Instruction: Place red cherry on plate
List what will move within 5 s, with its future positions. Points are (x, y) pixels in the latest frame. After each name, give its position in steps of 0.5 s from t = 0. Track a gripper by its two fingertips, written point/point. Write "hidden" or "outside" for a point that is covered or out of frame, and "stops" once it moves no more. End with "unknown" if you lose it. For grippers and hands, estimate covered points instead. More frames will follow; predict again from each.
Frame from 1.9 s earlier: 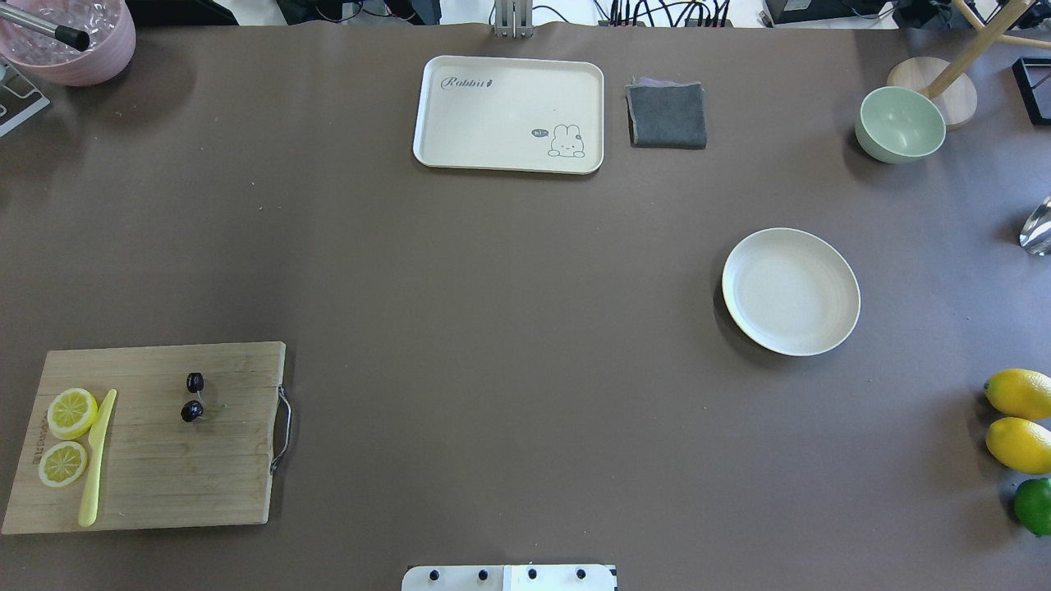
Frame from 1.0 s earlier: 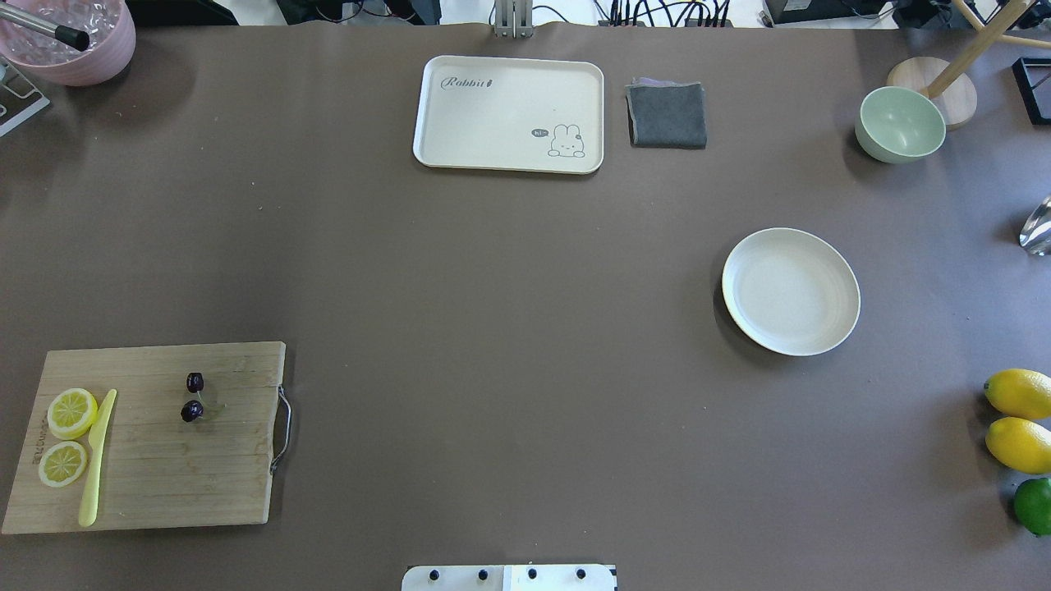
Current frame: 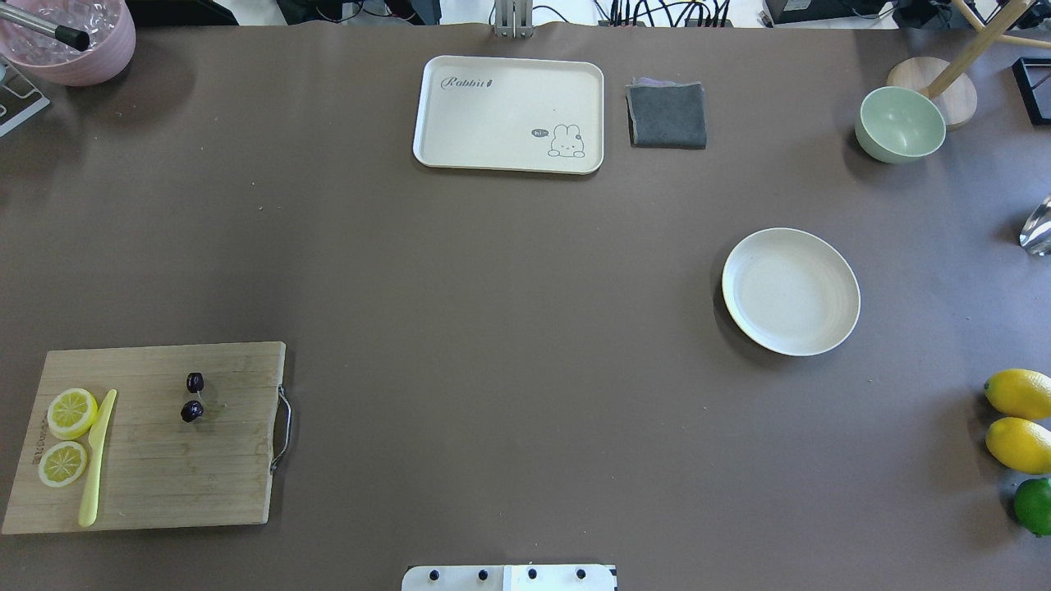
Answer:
round cream plate: (792, 291) (792, 291) (792, 291) (792, 291) (792, 291) (792, 291) (792, 291) (792, 291) (792, 291) (788, 294) (761, 294)
robot's right gripper: outside outside outside outside outside (960, 270)/(1007, 262) (880, 262)/(923, 257) (848, 278)/(889, 272) (838, 287)/(875, 281) (844, 285)/(853, 284) (834, 280)/(835, 280)

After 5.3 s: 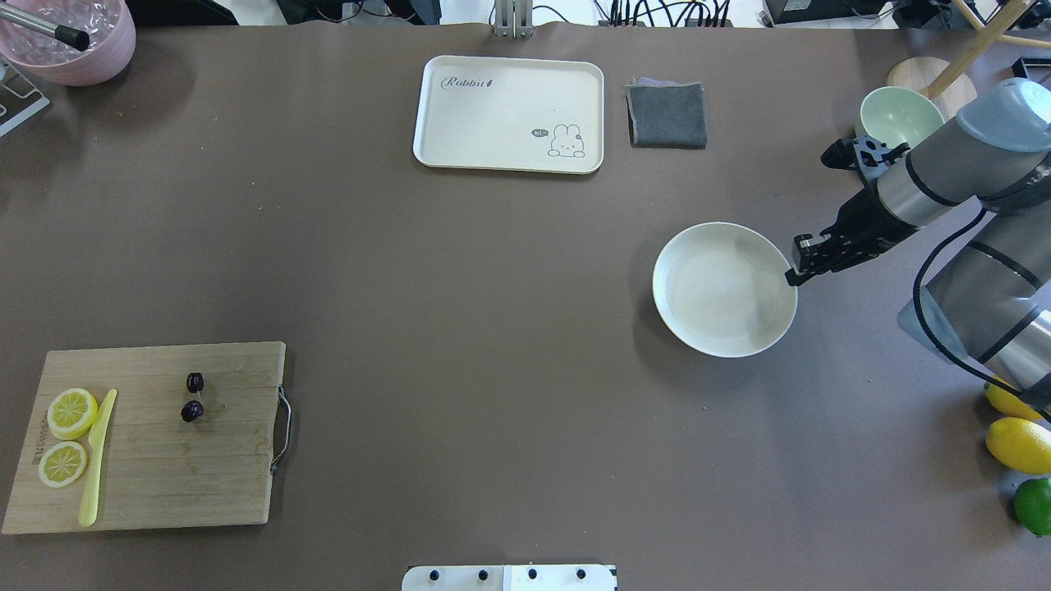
round cream plate: (726, 289) (633, 304) (547, 320) (537, 331) (532, 338) stops
pair of dark red cherries: (194, 397) (194, 397) (194, 397) (194, 397) (201, 394) (243, 374) (285, 354) (394, 333) (477, 327) (503, 339) (501, 356)
robot's left gripper: outside outside (92, 397)/(151, 388) (158, 415)/(212, 406) (170, 415)/(203, 410) (183, 408)/(191, 406) (248, 374)/(256, 372) (394, 334)/(402, 331) (484, 337)/(492, 334) (496, 339)/(511, 333) (402, 312)/(461, 293)
robot's right gripper: (788, 280)/(789, 280) (681, 296)/(683, 297) (618, 319)/(620, 319) (603, 332)/(605, 333) (578, 333)/(611, 335) (603, 294)/(659, 303) (710, 250)/(764, 261) (778, 245)/(831, 252) (850, 241)/(903, 241) (869, 241)/(922, 239) (877, 233)/(930, 231)

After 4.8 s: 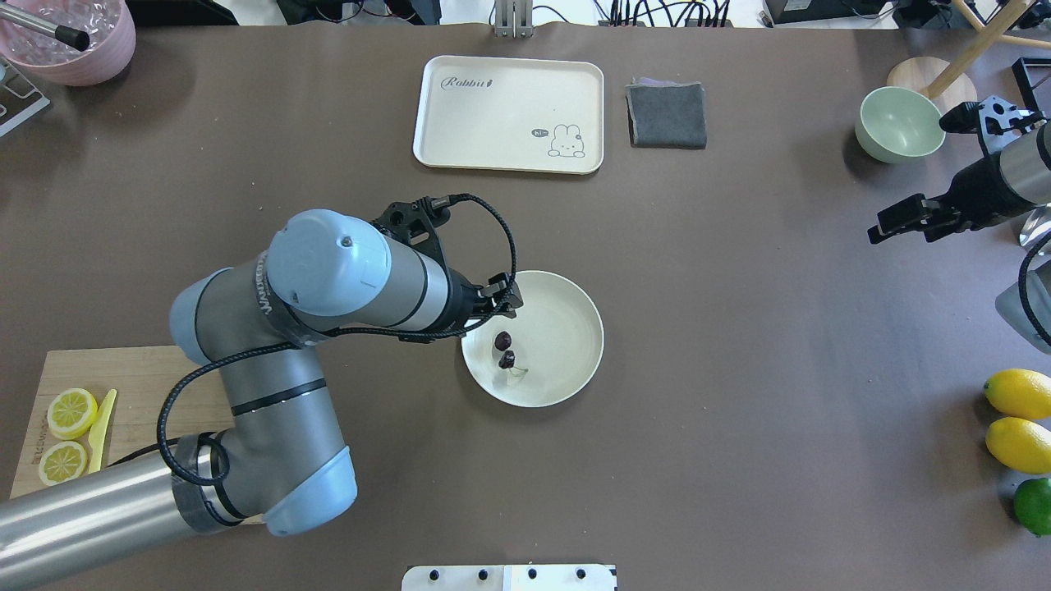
robot's left gripper: (458, 328)/(503, 311) (309, 287)/(374, 274) (87, 252)/(154, 266) outside outside outside outside outside stops
robot's right gripper: (872, 237)/(925, 235) (896, 223)/(950, 221) (976, 209)/(1031, 201) (1048, 202)/outside outside outside outside outside outside stops

